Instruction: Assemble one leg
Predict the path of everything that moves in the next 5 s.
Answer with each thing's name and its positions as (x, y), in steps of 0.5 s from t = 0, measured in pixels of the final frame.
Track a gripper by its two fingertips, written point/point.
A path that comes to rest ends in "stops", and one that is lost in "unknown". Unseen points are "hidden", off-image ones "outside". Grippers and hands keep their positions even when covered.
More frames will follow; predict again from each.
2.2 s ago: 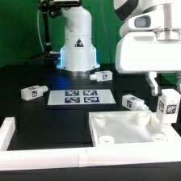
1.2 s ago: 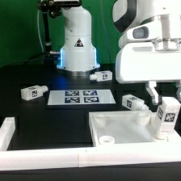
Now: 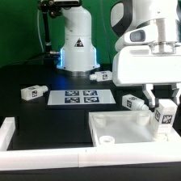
white table leg with markers: (164, 119) (163, 122) (162, 122) (162, 122) (162, 122) (162, 122) (162, 121) (162, 121) (162, 122) stops
gripper: (158, 106)/(172, 105) (157, 110)/(170, 109) (156, 110)/(169, 110) (142, 114)/(171, 113) (142, 113)/(173, 113) (152, 114)/outside (161, 114)/(175, 114) (156, 111)/(170, 113) (151, 111)/(161, 114) (153, 110)/(179, 114) (154, 111)/outside

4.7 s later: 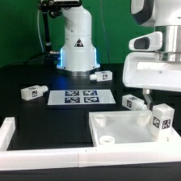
gripper: (155, 110)/outside (151, 112)/outside (141, 115)/(172, 114) (150, 116)/(179, 115) (155, 116)/(173, 116) (152, 115)/(172, 117) (167, 114)/(179, 118) (170, 114)/(176, 119) (164, 112)/outside (152, 114)/outside (151, 119)/outside

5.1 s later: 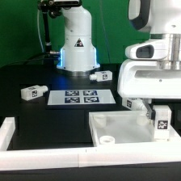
gripper: (151, 119)/outside (157, 119)/(172, 120) (152, 118)/(163, 121) (152, 117)/(159, 122) (147, 115)/(178, 120) (146, 119)/(178, 119) (154, 119)/(169, 120) (153, 117)/(165, 121) (154, 116)/(159, 122) (152, 113)/(176, 121) (149, 115)/(179, 120)

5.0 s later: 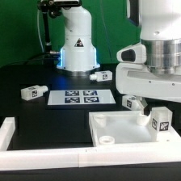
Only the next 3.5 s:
white table leg with markers: (161, 125) (161, 125) (161, 125) (161, 125) (161, 125) (156, 125) (155, 125) (155, 125)
white square tabletop: (126, 130) (126, 130) (126, 130) (126, 130) (126, 130) (124, 126) (122, 129) (122, 129)
gripper: (149, 115)/(179, 120) (145, 122)/(176, 120) (153, 120)/(167, 121) (157, 119)/(169, 123) (161, 119)/(165, 124) (160, 119)/(158, 125) (160, 118)/(158, 127) (167, 95)/(165, 104)

